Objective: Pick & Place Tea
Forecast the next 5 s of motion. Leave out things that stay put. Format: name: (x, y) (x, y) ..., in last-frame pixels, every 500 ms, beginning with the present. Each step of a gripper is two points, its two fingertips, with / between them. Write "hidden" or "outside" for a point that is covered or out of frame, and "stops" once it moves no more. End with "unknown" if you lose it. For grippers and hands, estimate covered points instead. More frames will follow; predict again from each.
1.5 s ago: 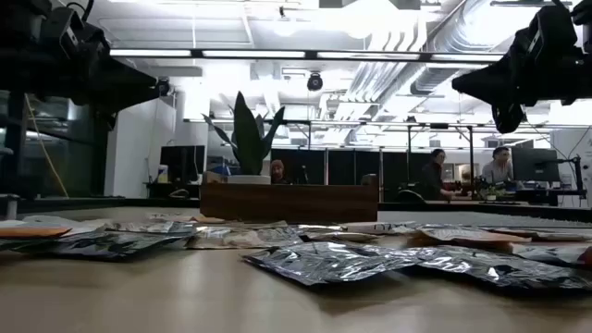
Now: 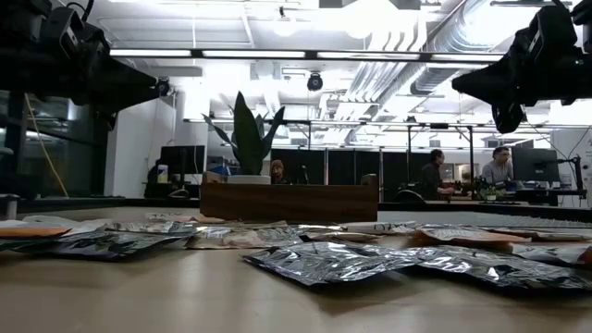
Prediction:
robot's left gripper: (157, 74)/(154, 62) (157, 74)/(154, 62) (159, 80)/(159, 67) (159, 70)/(158, 56) (186, 56)/(190, 42) (154, 92)/(159, 75) (142, 162)/(151, 150) (147, 193)/(157, 183) (149, 196)/(159, 185) (146, 204)/(164, 182) (146, 207)/(164, 183)

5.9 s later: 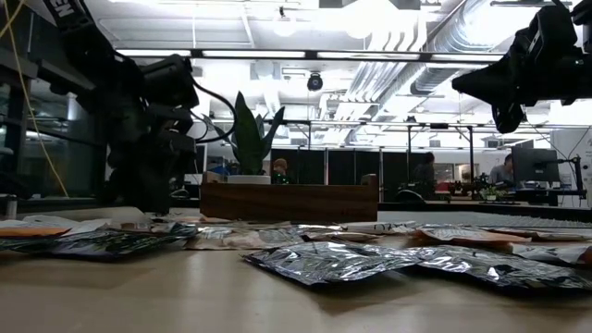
white and orange tea packet: (188, 218) (188, 196) (188, 173) (199, 152) (224, 133) (233, 148) (236, 166) (235, 174) (238, 176) (239, 178) (241, 185)
robot's left gripper: (148, 203)/(153, 197) (149, 199)/(149, 199) (154, 153)/(154, 153) (169, 105)/(169, 105) (201, 102)/(201, 102) (223, 114)/(223, 114) (223, 130)/(223, 130) (220, 140)/(220, 140) (225, 141)/(225, 141) (228, 140)/(228, 140) (230, 139)/(226, 141)

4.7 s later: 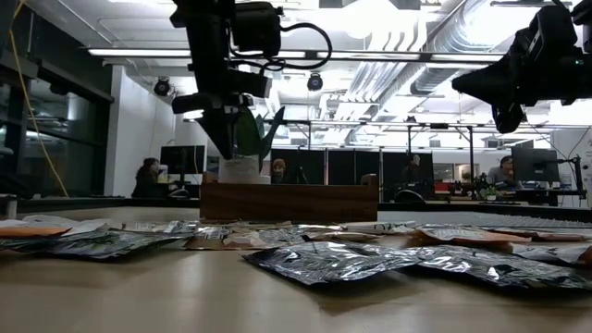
white and orange tea packet: (48, 228) (48, 228) (48, 228) (48, 228) (48, 228) (48, 228) (48, 228) (44, 227) (40, 227) (35, 227) (82, 197)
robot's left gripper: (228, 140)/(228, 141) (226, 139)/(221, 141) (180, 104)/(174, 94) (86, 145)/(79, 129) (59, 164)/(46, 131) (56, 197)/(41, 173) (49, 198)/(37, 173) (30, 193)/(16, 160) (15, 205)/(6, 188) (16, 201)/(16, 201) (53, 167)/(53, 167)

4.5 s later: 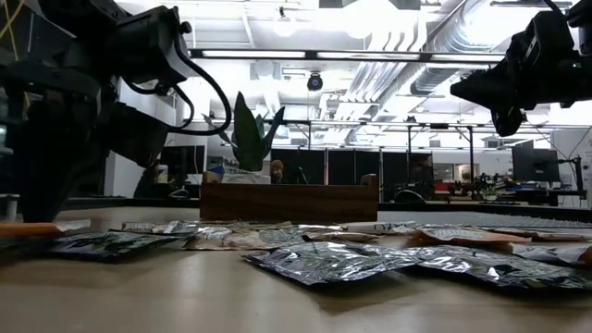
white and orange tea packet: (35, 227) (82, 197) (135, 164) (202, 133) (238, 140) (241, 160) (238, 172) (236, 182) (238, 181) (241, 191) (241, 191)
robot's left gripper: (16, 201)/(16, 201) (53, 167)/(53, 167) (140, 100)/(140, 100) (202, 85)/(202, 85) (238, 100)/(238, 100) (236, 121)/(236, 121) (235, 133)/(235, 133) (236, 141)/(236, 141) (235, 142)/(235, 142) (237, 142)/(233, 141) (258, 120)/(256, 119)

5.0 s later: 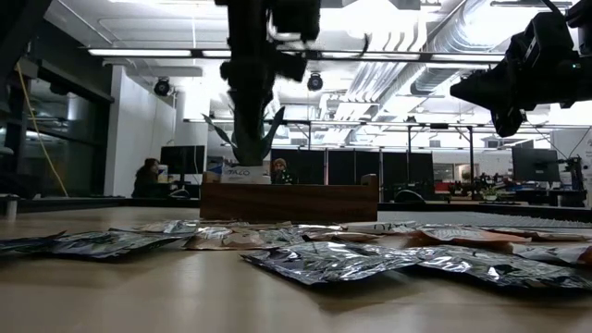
robot's left gripper: (258, 120)/(256, 119) (302, 86)/(300, 79) (334, 60)/(326, 33) (330, 95)/(315, 81) (254, 139)/(239, 126) (135, 152)/(120, 134) (18, 129)/outside (10, 169)/outside outside outside outside
robot's right gripper: (451, 90)/(451, 91) (451, 90)/(451, 91) (451, 90)/(451, 91) (451, 91)/(451, 92) (451, 91)/(451, 92) (450, 93)/(450, 94) (449, 100)/(449, 101) (448, 104)/(448, 105) stops

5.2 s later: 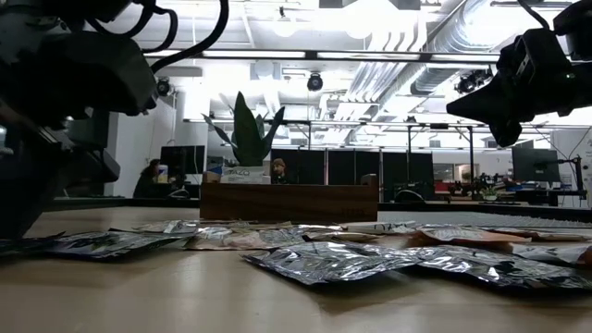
black tea packet with green lettering: (13, 244) (13, 244) (13, 244) (17, 250) (51, 252) (56, 238) (60, 205) (65, 173) (217, 80) (307, 58) (318, 68)
dark shiny foil tea packet: (107, 244) (107, 244) (107, 244) (111, 247) (146, 235) (144, 232) (130, 236) (116, 240) stops
robot's left gripper: outside (53, 130)/outside (22, 154)/outside (25, 229)/outside (40, 242)/outside outside outside (83, 114)/(83, 113) (242, 27)/(242, 27) (314, 35)/(314, 35) (324, 48)/(324, 48)
robot's right gripper: (448, 108)/(447, 109) (448, 108)/(447, 109) (448, 108)/(447, 109) (448, 108)/(447, 109) (448, 108)/(447, 109) (448, 108)/(447, 109) (448, 108)/(447, 109) (448, 108)/(447, 109) (448, 108)/(447, 109) (448, 107)/(448, 108) (457, 49)/(456, 51)

